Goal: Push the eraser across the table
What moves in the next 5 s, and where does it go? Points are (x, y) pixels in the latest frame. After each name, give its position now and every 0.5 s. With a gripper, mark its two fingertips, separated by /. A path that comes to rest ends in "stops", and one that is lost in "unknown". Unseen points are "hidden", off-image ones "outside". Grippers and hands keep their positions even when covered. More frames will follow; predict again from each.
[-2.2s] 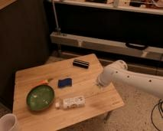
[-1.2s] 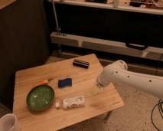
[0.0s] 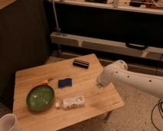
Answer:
robot's right gripper: (91, 92)/(98, 78) (91, 89)/(98, 75) (91, 69)/(98, 55) (93, 52)/(96, 45) (94, 51)/(97, 44) (91, 58)/(94, 51) (87, 59)/(89, 52) (84, 59)/(85, 52) (82, 57)/(83, 50) (83, 58)/(84, 50) (84, 55)/(84, 54)

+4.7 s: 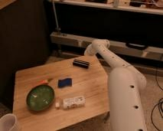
robot's right gripper: (83, 56)/(84, 52) (84, 55)/(84, 54) (82, 57)/(82, 56) (80, 59)/(80, 58) (80, 59)/(80, 58) (79, 59)/(79, 58) (80, 62)/(80, 61) stops

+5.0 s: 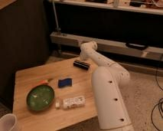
robot's right gripper: (80, 62)/(80, 62) (80, 62)/(80, 62) (80, 62)/(80, 62) (80, 62)/(80, 62) (80, 62)/(80, 62) (80, 62)/(80, 61) (81, 61)/(81, 60) (85, 53)/(85, 53) (84, 57)/(84, 57) (84, 59)/(84, 58) (83, 60)/(83, 59)

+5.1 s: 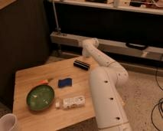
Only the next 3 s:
robot's right gripper: (83, 60)/(83, 60) (82, 61)/(82, 60) (86, 60)/(85, 59) (83, 61)/(83, 61) (80, 63)/(80, 63) (80, 66)/(79, 66) (77, 74)/(77, 73)

